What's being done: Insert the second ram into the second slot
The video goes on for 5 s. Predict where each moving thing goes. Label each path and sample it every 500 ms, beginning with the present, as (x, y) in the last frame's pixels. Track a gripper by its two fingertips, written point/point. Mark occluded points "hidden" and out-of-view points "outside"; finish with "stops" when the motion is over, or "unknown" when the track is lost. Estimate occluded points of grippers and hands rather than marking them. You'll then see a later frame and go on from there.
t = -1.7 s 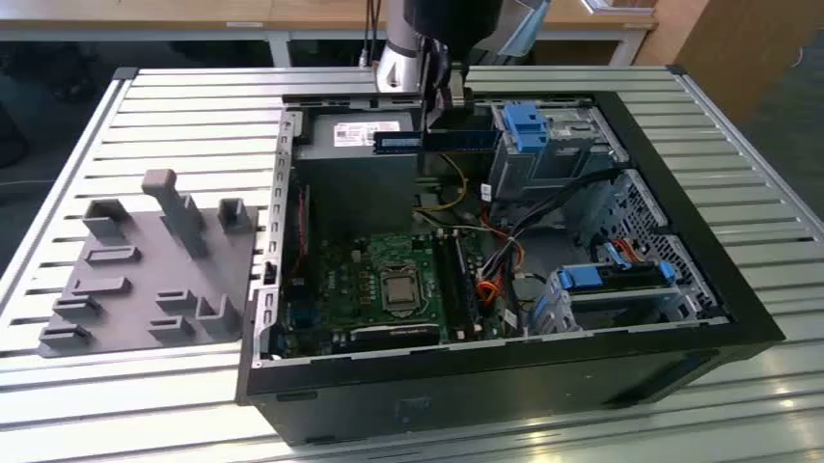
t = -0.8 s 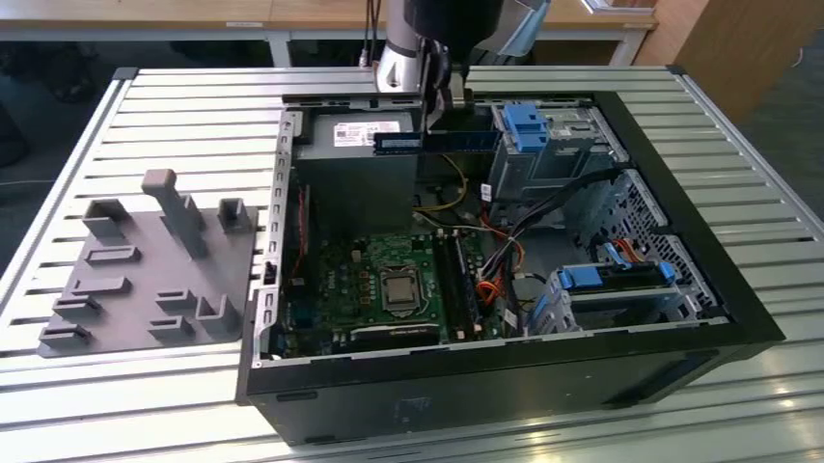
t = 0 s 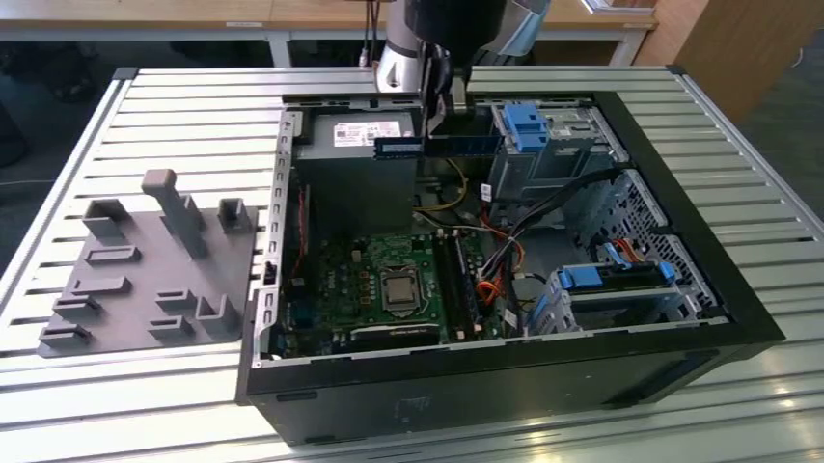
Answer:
blue RAM stick: (438, 147) (439, 156) (441, 164) (442, 173) (443, 179) (444, 181) (444, 183) stops
gripper: (433, 148)/(433, 151) (434, 153)/(434, 155) (436, 162)/(436, 165) (438, 173)/(439, 175) (439, 180)/(440, 182) (439, 181)/(440, 184) stops

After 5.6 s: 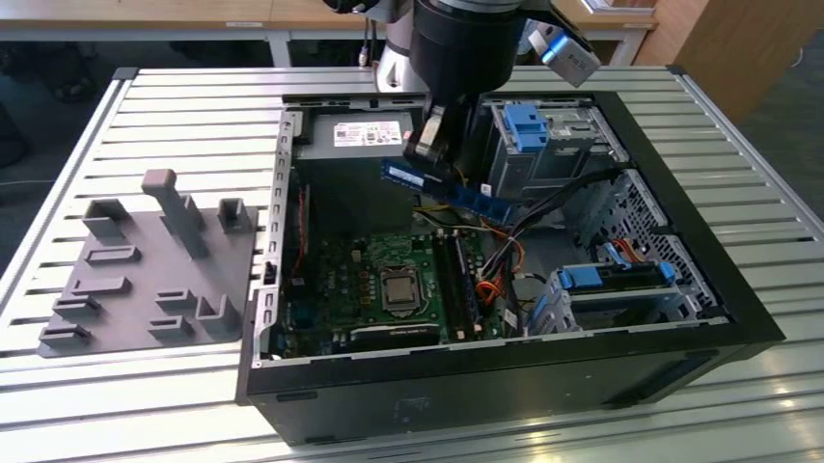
blue RAM stick: (447, 190) (447, 193) (447, 195) (447, 197) (447, 199) (446, 204) (446, 208) (445, 212) (445, 216) (444, 220) (444, 223)

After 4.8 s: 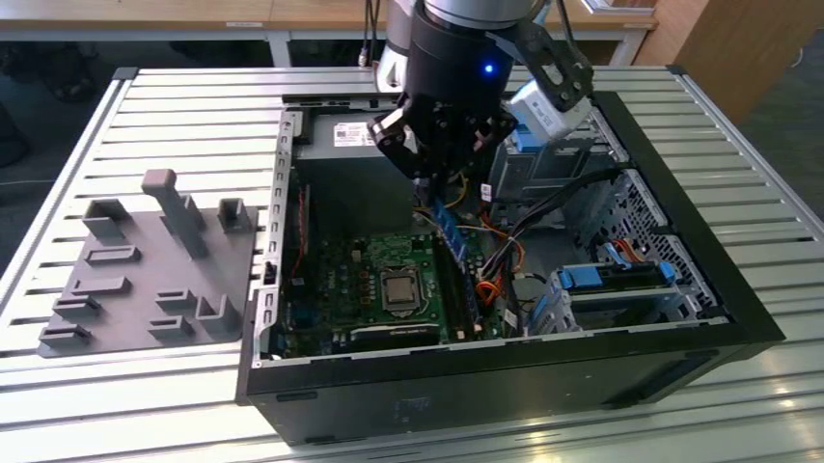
blue RAM stick: (444, 223) (443, 224) (442, 226) (440, 228) (442, 233) (444, 239) (446, 245) (447, 251) (448, 255) stops
gripper: (435, 199)/(431, 200) (434, 200)/(431, 200) (434, 202)/(430, 203) (437, 204)/(433, 204) (437, 206)/(433, 207) (441, 212)/(437, 212) (445, 217)/(441, 217) (445, 223)/(441, 223) (446, 228)/(442, 228) stops

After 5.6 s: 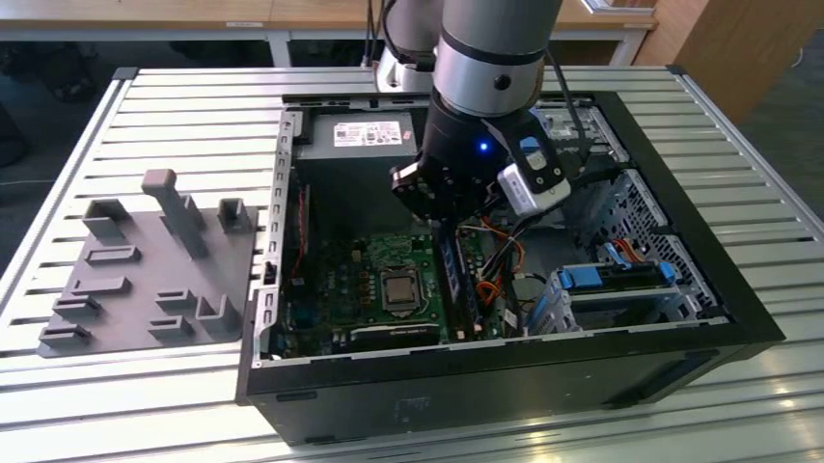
blue RAM stick: (449, 262) (449, 266) (450, 268) (452, 270) (452, 272) (452, 273) (453, 273) (453, 276) stops
gripper: (447, 238)/(444, 238) (447, 242)/(444, 243) (448, 244)/(445, 244) (450, 247)/(447, 247) (450, 252)/(447, 252) (450, 253)/(447, 253) (451, 254)/(448, 254) (451, 257)/(448, 257) stops

